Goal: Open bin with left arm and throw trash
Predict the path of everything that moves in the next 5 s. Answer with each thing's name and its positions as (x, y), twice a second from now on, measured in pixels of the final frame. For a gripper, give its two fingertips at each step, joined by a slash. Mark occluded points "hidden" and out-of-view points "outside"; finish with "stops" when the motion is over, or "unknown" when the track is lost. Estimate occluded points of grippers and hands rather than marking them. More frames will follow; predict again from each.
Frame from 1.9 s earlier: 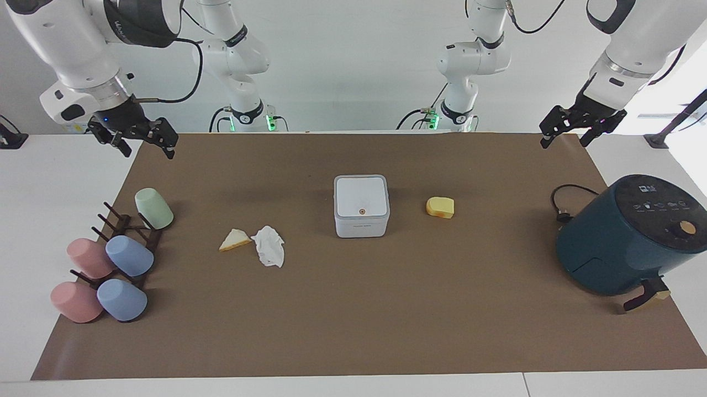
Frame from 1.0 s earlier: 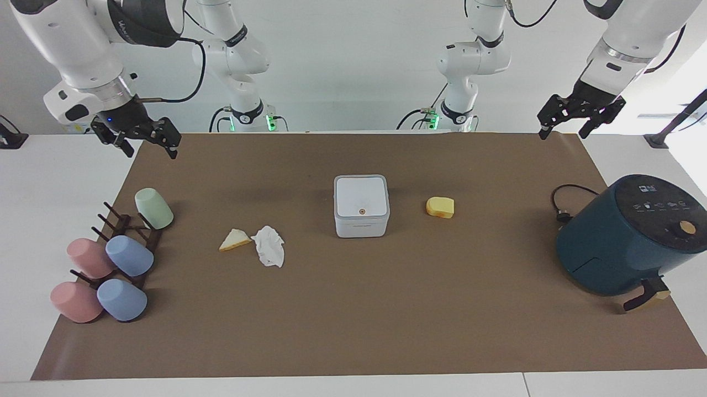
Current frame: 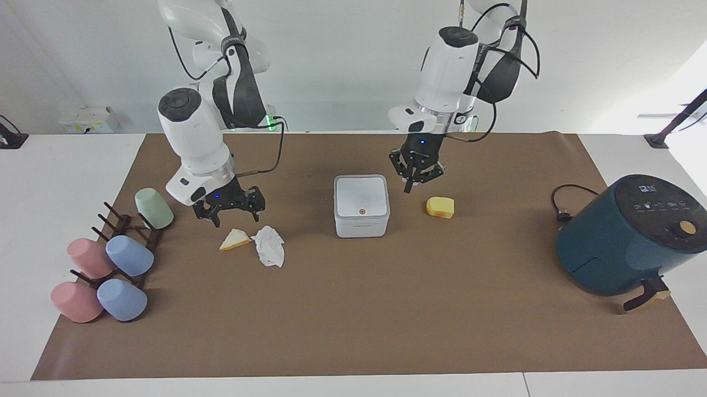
crumpled white tissue: (268, 246) (268, 246) (269, 246) (269, 247) (288, 232) (346, 209) (366, 203) (361, 207) stops
yellow bread chunk: (440, 207) (440, 207) (440, 207) (440, 207) (440, 207) (440, 207) (440, 207) (440, 207) (437, 207) (431, 207) (419, 202)
robot's left gripper: (407, 192)/(407, 192) (369, 215)/(370, 215) (364, 213)/(365, 214) (391, 182)/(391, 182) (451, 171)/(455, 172) (482, 176)/(514, 173) (480, 180)/(513, 177) (440, 204)/(469, 203) (431, 212)/(451, 211) (431, 213)/(435, 213) (428, 206)/(431, 206)
robot's right gripper: (220, 225)/(256, 220) (240, 238)/(271, 233) (250, 250)/(274, 246) (266, 248)/(268, 247) (275, 233)/(276, 233) (355, 202)/(356, 202) (362, 196)/(363, 197) (347, 195)/(369, 198) (258, 223)/(294, 221) (227, 240)/(260, 234) (219, 242)/(250, 235)

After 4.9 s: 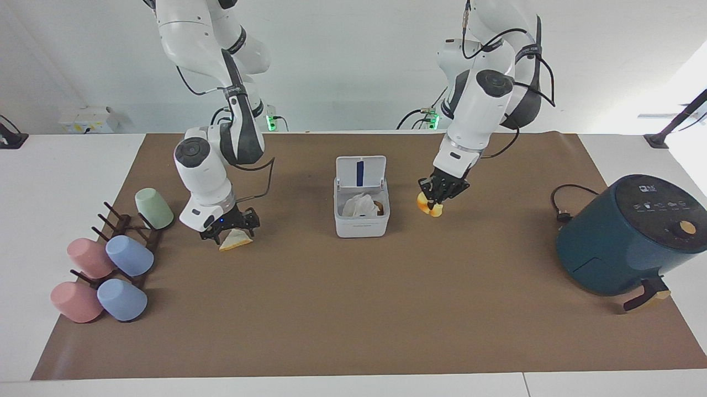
triangular bread slice: (234, 240) (234, 240) (232, 243) (230, 244) (226, 245) (249, 233) (319, 210) (357, 200) (362, 200) (365, 201) (368, 201)
yellow bread chunk: (430, 205) (389, 194) (380, 192) (375, 198) (365, 210) (356, 213) stops
robot's left gripper: (432, 209)/(435, 209) (391, 196)/(394, 196) (363, 195)/(376, 195) (354, 191)/(384, 190) (355, 191)/(385, 190) (430, 195)/(460, 193) (505, 180)/(540, 181) (538, 158)/(575, 158) (537, 143)/(575, 144) stops
robot's right gripper: (220, 243)/(252, 236) (218, 239)/(248, 231) (224, 237)/(242, 232) (229, 236)/(231, 235) (224, 237)/(226, 236) (256, 220)/(258, 220) (342, 196)/(344, 196) (367, 192)/(369, 192) (370, 186)/(371, 186) (357, 181)/(375, 189) (260, 224)/(293, 225)

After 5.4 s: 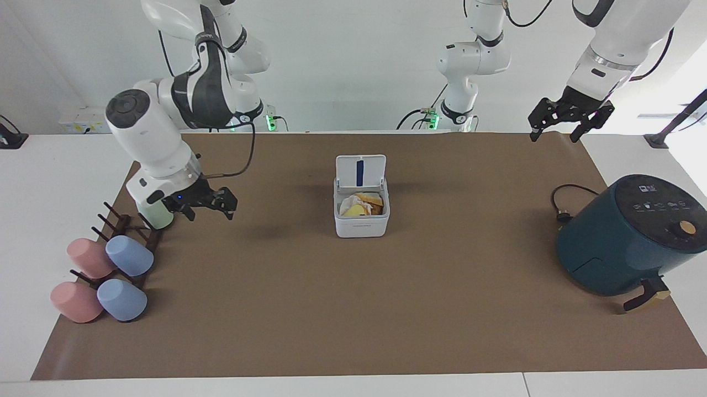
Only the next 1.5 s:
robot's right gripper: (186, 211)/(222, 210) (150, 167)/(188, 170) (146, 167)/(185, 167) (146, 164)/(185, 165)

